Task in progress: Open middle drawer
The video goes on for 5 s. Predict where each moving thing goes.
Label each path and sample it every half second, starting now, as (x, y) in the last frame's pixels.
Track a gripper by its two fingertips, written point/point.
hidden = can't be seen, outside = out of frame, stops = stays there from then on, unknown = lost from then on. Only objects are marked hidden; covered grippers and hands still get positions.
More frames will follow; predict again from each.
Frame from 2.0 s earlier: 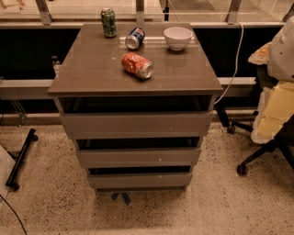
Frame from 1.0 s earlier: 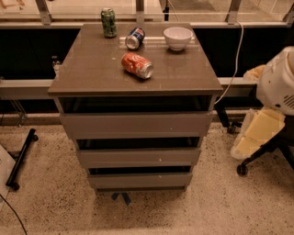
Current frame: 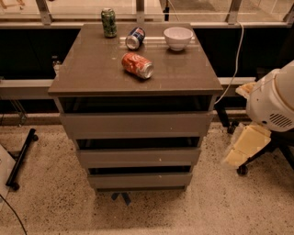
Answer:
robot gripper: (226, 165)/(237, 90) (209, 173)/(220, 104) (193, 179)/(207, 117) (190, 182)/(202, 123) (186, 184)/(198, 126) (175, 185)/(191, 132) (167, 183)/(187, 136) (161, 181)/(183, 139) (156, 178)/(179, 142) (155, 179)/(178, 144) (152, 178)/(176, 145)

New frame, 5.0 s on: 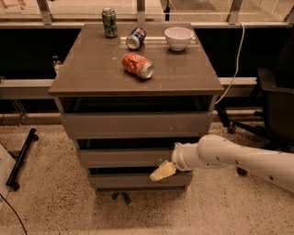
gray drawer: (139, 152) (139, 152) (139, 152) (139, 152) (139, 152) (139, 153) (138, 156) stops
robot gripper: (152, 178)/(176, 145) (153, 175)/(176, 143) (154, 172)/(176, 142) (156, 169)/(177, 142) (157, 168)/(177, 145) (162, 162)/(176, 146) (166, 159)/(175, 149) (159, 169)/(170, 153) (158, 172)/(171, 153) (159, 173)/(171, 154) (163, 170)/(170, 154)

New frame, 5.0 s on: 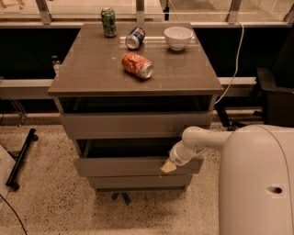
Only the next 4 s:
gray drawer: (138, 158) (138, 162) (138, 166) (138, 167) (138, 168) (138, 168) (138, 168) (138, 174) (138, 179)
robot gripper: (163, 170)/(170, 154) (168, 169)/(171, 160) (170, 177)/(171, 168) (170, 187)/(173, 164) (169, 197)/(175, 161) (172, 201)/(175, 165) (175, 201)/(175, 172) (176, 197)/(175, 183) (179, 207)/(177, 192)

